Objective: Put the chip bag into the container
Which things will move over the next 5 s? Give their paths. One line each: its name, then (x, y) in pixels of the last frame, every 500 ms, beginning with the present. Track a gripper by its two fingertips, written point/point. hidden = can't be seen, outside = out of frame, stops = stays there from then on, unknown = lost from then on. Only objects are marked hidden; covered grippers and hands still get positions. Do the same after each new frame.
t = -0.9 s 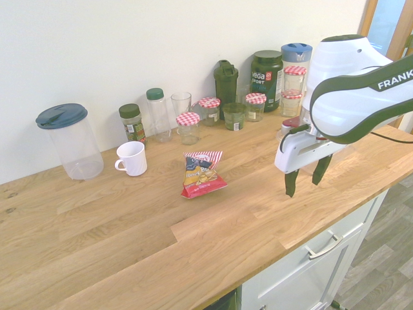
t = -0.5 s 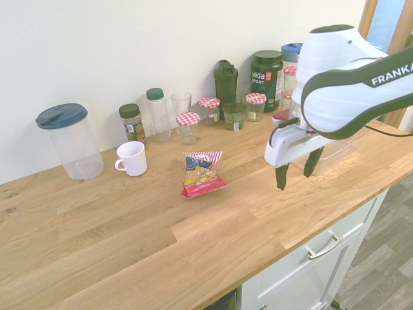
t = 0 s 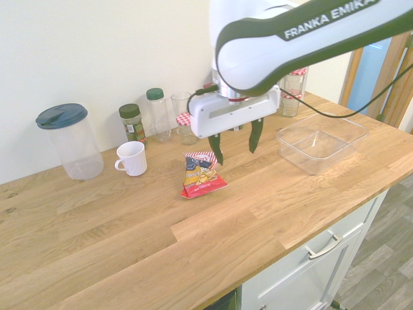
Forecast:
red and yellow chip bag: (203, 175) (203, 175) (203, 175) (203, 175) (203, 175) (204, 174) (209, 166) (224, 140) (239, 115) (296, 123) (327, 141)
robot gripper: (221, 165)/(252, 152) (187, 156)/(218, 145) (172, 156)/(200, 146) (178, 161)/(203, 152) (184, 166)/(207, 158) (191, 167)/(207, 161) (200, 157)/(208, 154) (217, 130)/(222, 128) (233, 102)/(237, 102) (291, 111)/(294, 110) (322, 131)/(325, 131)

